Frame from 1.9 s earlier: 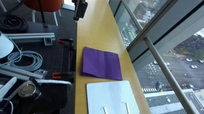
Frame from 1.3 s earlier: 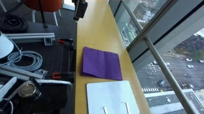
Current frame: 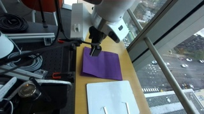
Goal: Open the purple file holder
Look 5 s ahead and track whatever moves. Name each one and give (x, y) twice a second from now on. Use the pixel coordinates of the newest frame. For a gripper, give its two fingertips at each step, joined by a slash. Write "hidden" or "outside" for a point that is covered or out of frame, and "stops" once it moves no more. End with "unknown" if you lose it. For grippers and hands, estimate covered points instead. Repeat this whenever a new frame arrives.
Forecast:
purple file holder: (101, 64) (101, 64) (101, 64) (101, 64) (101, 64) (102, 63) (104, 59) (107, 58) (109, 62) (110, 61) (108, 59)
gripper: (91, 54)/(90, 40) (89, 67)/(89, 52) (88, 73)/(88, 59) (88, 76)/(88, 63) (88, 74)/(88, 61) (90, 71)/(90, 63) (92, 66)/(92, 65) (98, 61)/(98, 61) (105, 53)/(105, 52) (106, 49)/(106, 49) (104, 46)/(104, 45)

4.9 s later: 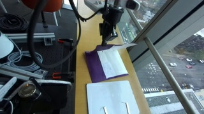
purple file holder: (107, 59) (108, 57) (109, 55) (108, 52) (107, 50) (104, 48) (102, 47) (104, 49) (107, 55) (108, 59) (110, 60)
gripper: (104, 46)/(104, 46) (109, 43)/(108, 43) (105, 38)/(105, 38) (102, 30)/(101, 30) (97, 29)/(96, 29) (88, 25)/(88, 25) (85, 23)/(84, 23) (87, 24)/(87, 24) (87, 29)/(87, 29) (90, 28)/(90, 28) (95, 30)/(95, 30)

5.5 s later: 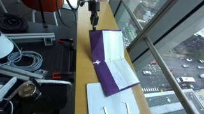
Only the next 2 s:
purple file holder: (112, 62) (111, 62) (110, 65) stops
gripper: (95, 31)/(94, 31) (94, 31)/(94, 31) (98, 25)/(96, 23) (97, 22)/(94, 15) (98, 24)/(92, 14)

